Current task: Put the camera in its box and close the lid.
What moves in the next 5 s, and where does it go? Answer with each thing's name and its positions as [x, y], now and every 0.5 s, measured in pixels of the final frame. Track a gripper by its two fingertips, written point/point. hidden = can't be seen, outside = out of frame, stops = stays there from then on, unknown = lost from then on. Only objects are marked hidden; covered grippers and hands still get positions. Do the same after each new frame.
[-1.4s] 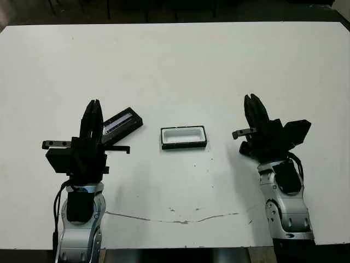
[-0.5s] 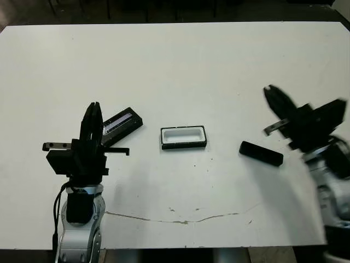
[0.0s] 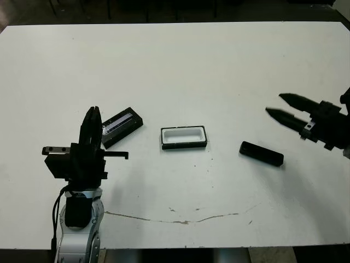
right gripper: [265, 108]/[279, 95] [259, 126]/[272, 105] [252, 143]/[265, 115] [253, 157]/[265, 126] [257, 169]/[271, 138] [256, 169]/[270, 138] [254, 164]/[264, 145] [257, 158]/[263, 147] [257, 157]/[263, 150] [260, 149]/[265, 141] [261, 145]/[270, 126]

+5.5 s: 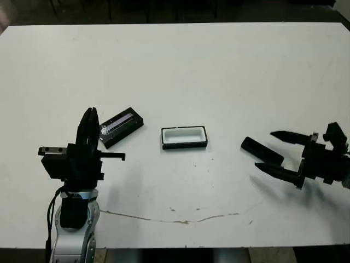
right gripper: [254, 164]/[270, 133] [257, 164]/[275, 137] [261, 163]/[274, 143] [263, 159]/[270, 146] [262, 153]/[267, 148] [271, 131]/[277, 123] [267, 136]/[276, 123] [260, 149]/[273, 130] [252, 163]/[269, 138] [248, 162]/[266, 141] [252, 154]/[263, 142]

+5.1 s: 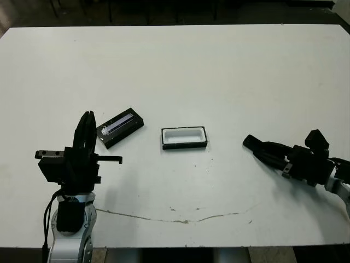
black bar-shaped camera: [264, 150] [263, 150] [246, 138] [212, 120] [194, 117] [190, 125] [188, 131] [186, 134] [184, 134] stops
left gripper: [87, 112]/[92, 112] [87, 110]/[91, 110] [88, 110]/[92, 110] [89, 112]/[94, 112] [91, 113]/[95, 112] [91, 113]/[96, 112] [92, 114]/[96, 113] [93, 116]/[98, 116] stops
right gripper: [253, 152]/[262, 142] [253, 155]/[260, 143] [236, 143]/[243, 131] [204, 128]/[206, 113] [188, 126]/[188, 111] [185, 133]/[184, 117] [184, 139]/[183, 123] [183, 141]/[181, 126] [181, 141]/[179, 126] [180, 141]/[177, 126] [186, 143]/[181, 122]

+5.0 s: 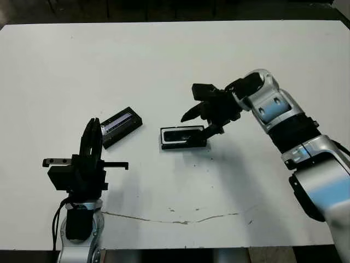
left gripper: [93, 118]/[97, 118] [92, 118]/[97, 118] [86, 118]/[90, 117] [69, 96]/[73, 96] [83, 74]/[101, 86] [94, 85]/[114, 105] [102, 104]/[120, 131] [102, 108]/[121, 136] [102, 112]/[123, 138] [104, 116]/[125, 142] [107, 121]/[127, 146]
right gripper: [186, 143]/[181, 122] [189, 145]/[180, 111] [200, 90]/[214, 62] [239, 111]/[249, 101] [252, 113]/[257, 109] [252, 115]/[256, 112] [251, 119]/[255, 115] [252, 119]/[256, 116] [253, 119]/[257, 116] stops

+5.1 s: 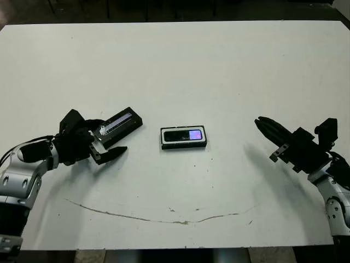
black box lid: [117, 128] [115, 125] [132, 121] [148, 118] [165, 115] [169, 126] [171, 131] [175, 132] [182, 133] [187, 134] [189, 135]
left gripper: [107, 122]/[127, 147] [102, 124]/[121, 136] [119, 119]/[134, 133] [135, 113]/[147, 130] [151, 108]/[160, 127] [156, 117]/[163, 137] [159, 125]/[165, 145] [163, 126]/[170, 147] [169, 125]/[176, 148] [174, 125]/[181, 148] [176, 125]/[181, 149]
right gripper: [255, 120]/[259, 117] [255, 122]/[259, 118] [256, 122]/[260, 119] [257, 122]/[261, 119] [258, 122]/[261, 119] [259, 122]/[263, 119] [259, 123]/[263, 120] [260, 124]/[264, 120] stops

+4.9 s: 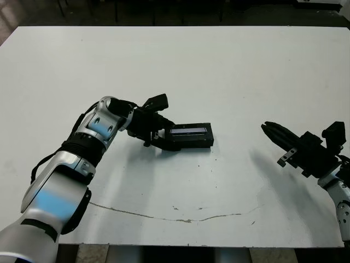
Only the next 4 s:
left gripper: [176, 125]/[181, 149] [174, 124]/[179, 150] [163, 124]/[165, 153] [129, 119]/[139, 147] [107, 108]/[126, 130] [154, 91]/[172, 95] [179, 114]/[183, 115] [180, 120]/[184, 121] [153, 107]/[157, 108]
right gripper: [261, 125]/[265, 122] [260, 126]/[264, 123] [259, 126]/[263, 123] [257, 127]/[261, 124] [256, 126]/[260, 122] [255, 120]/[259, 117] [252, 122]/[256, 119] [251, 124]/[255, 121] [251, 119]/[256, 116]

